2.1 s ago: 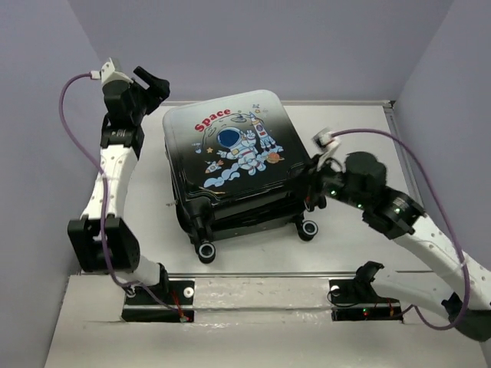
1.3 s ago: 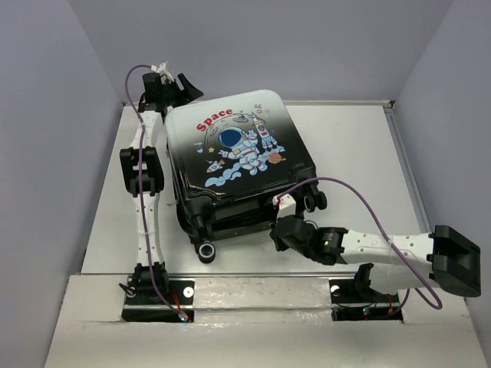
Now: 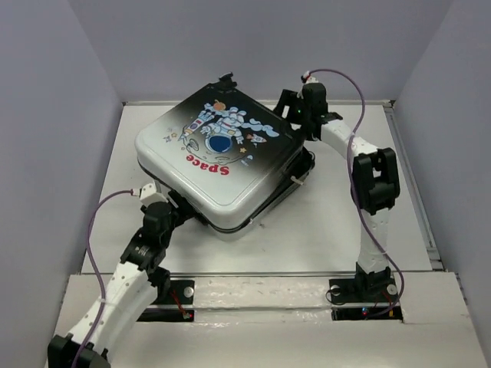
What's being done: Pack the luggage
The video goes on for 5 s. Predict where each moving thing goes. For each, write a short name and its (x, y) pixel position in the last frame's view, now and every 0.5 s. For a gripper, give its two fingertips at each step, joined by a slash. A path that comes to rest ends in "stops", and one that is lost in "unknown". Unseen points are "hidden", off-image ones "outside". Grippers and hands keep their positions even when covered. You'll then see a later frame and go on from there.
black and white suitcase with astronaut print: (225, 156) (232, 156) (234, 156) (234, 156) (235, 155) (239, 152) (243, 151) (245, 150) (245, 150) (247, 151) (255, 153)
robot's left gripper: (172, 209)/(189, 201) (184, 200)/(199, 195) (194, 193)/(207, 191) (205, 197)/(210, 197) (220, 209)/(224, 210) (231, 206)/(236, 207) (235, 196)/(240, 197) (195, 127)/(214, 123) (148, 121)/(161, 109) (169, 147)/(181, 136) (178, 169)/(192, 158)
robot's right gripper: (269, 114)/(287, 117) (268, 118)/(274, 116) (272, 229)/(280, 222) (260, 223)/(268, 213) (262, 218)/(262, 218) (253, 241)/(254, 241) (211, 240)/(211, 240) (241, 232)/(248, 229) (312, 195)/(312, 195) (309, 176)/(309, 176) (311, 163)/(311, 163)

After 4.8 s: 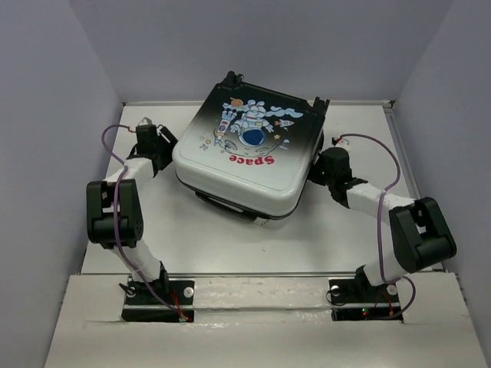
black and white suitcase with astronaut print: (251, 151) (262, 155) (260, 155) (259, 155) (259, 155) (259, 155) (259, 153) (258, 153) (258, 151) (255, 152) (250, 154)
robot's left gripper: (173, 159)/(186, 148) (182, 184)/(196, 174) (168, 149)/(185, 141) (169, 169)/(189, 162) (176, 175)/(198, 171) (181, 175)/(202, 173) (183, 176)/(203, 174) (187, 178)/(206, 176) (190, 176)/(206, 174) (192, 170)/(206, 166) (200, 164)/(212, 161)
robot's right gripper: (307, 171)/(307, 171) (312, 155)/(316, 156) (321, 135)/(336, 138) (282, 207)/(283, 206) (289, 238)/(303, 235) (304, 215)/(317, 215) (300, 209)/(310, 207) (299, 209)/(305, 209) (293, 212)/(295, 211) (222, 225)/(224, 223) (177, 212)/(180, 211)

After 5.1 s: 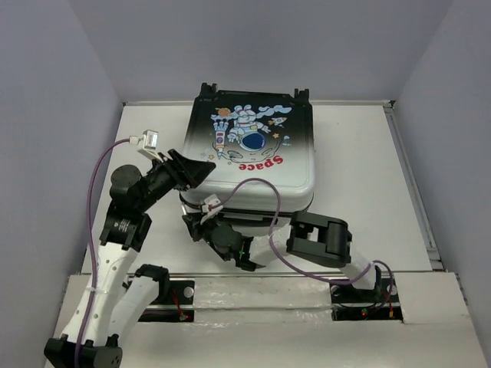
black and white suitcase with astronaut print: (249, 154) (265, 162) (270, 163) (271, 162) (296, 153) (301, 151) (301, 151) (301, 151) (301, 151) (300, 152) (296, 151)
robot's left gripper: (203, 164)/(214, 163) (244, 178)/(259, 179) (189, 161)/(212, 161) (206, 186)/(227, 185) (251, 182)/(270, 183) (231, 144)/(253, 143) (208, 130)/(224, 118) (222, 120)/(234, 106) (228, 118)/(237, 106) (227, 115)/(235, 104) (222, 108)/(230, 97)
robot's right gripper: (181, 217)/(184, 215) (227, 242)/(229, 240) (234, 245)/(236, 244) (236, 246)/(237, 245) (219, 247)/(219, 247) (224, 239)/(225, 239) (237, 255)/(251, 243) (243, 263)/(259, 249) (270, 253)/(292, 249) (289, 234)/(309, 232) (281, 224)/(299, 218)

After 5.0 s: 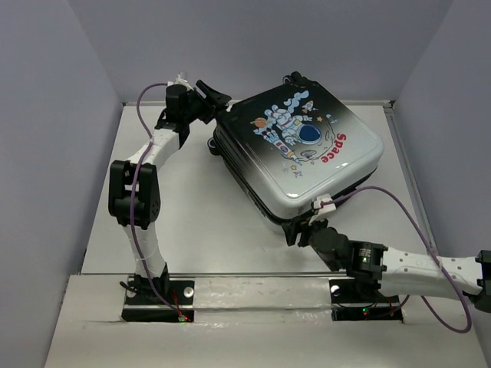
black and white suitcase with astronaut print: (296, 151) (295, 150) (293, 149) (285, 154) (280, 155) (292, 137) stops
robot's left gripper: (222, 109)/(230, 97) (219, 116)/(228, 105) (219, 116)/(228, 105) (217, 116)/(225, 105) (199, 126)/(204, 115) (210, 174)/(210, 174) (258, 190)/(258, 190) (269, 195)/(269, 195) (275, 186)/(275, 186) (284, 182)/(284, 182) (253, 154)/(267, 154)
robot's right gripper: (281, 224)/(298, 218) (279, 225)/(296, 220) (276, 231)/(291, 226) (275, 222)/(275, 222) (242, 236)/(242, 236) (300, 207)/(300, 207) (294, 215)/(305, 213) (291, 203)/(303, 203) (296, 201)/(298, 201) (279, 201)/(281, 201) (268, 197)/(270, 197)

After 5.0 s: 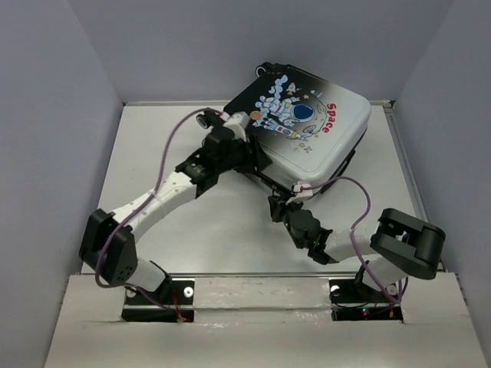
black and white suitcase with astronaut print: (291, 133) (291, 136) (291, 136) (290, 136) (261, 143) (247, 149) (244, 146) (243, 146) (242, 146) (241, 146) (243, 141)
robot's left gripper: (259, 161)/(271, 161) (205, 126)/(218, 113) (214, 117)/(224, 102) (213, 114)/(220, 102) (180, 146)/(187, 136) (211, 183)/(223, 180) (227, 188)/(241, 187) (226, 187)/(240, 186) (227, 186)/(239, 186) (229, 186)/(240, 186) (238, 183)/(250, 183)
robot's right gripper: (267, 196)/(269, 196) (263, 206)/(283, 200) (272, 217)/(292, 212) (310, 212)/(310, 212) (331, 195)/(332, 196) (321, 152)/(324, 152) (318, 164)/(321, 164) (302, 179)/(308, 178) (300, 168)/(307, 166) (301, 165)/(301, 165) (263, 207)/(263, 207)

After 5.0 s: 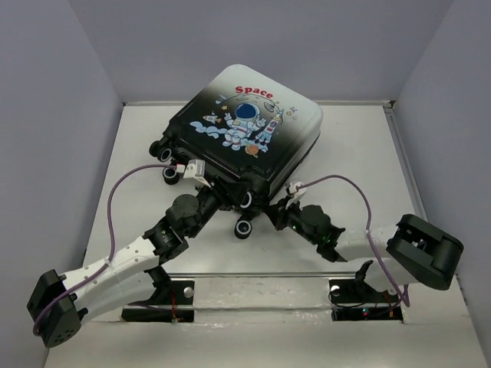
black and white suitcase with astronaut print: (243, 141) (251, 132) (252, 132) (252, 132) (252, 132) (252, 132) (252, 132) (255, 135) (269, 136) stops
robot's left gripper: (238, 183)/(250, 183) (258, 168)/(270, 168) (255, 148)/(274, 151) (152, 163)/(178, 156) (160, 151)/(186, 149) (159, 147)/(184, 146) (164, 147)/(184, 148) (173, 152)/(193, 153) (206, 160)/(218, 161) (211, 170)/(229, 169) (212, 175)/(224, 173)
robot's right gripper: (263, 208)/(263, 208) (214, 251)/(214, 251) (237, 236)/(237, 236) (243, 245)/(253, 238) (251, 250)/(262, 241) (251, 253)/(263, 243) (255, 249)/(268, 241) (293, 218)/(293, 218) (311, 194)/(321, 195) (304, 209)/(320, 208) (305, 216)/(311, 217)

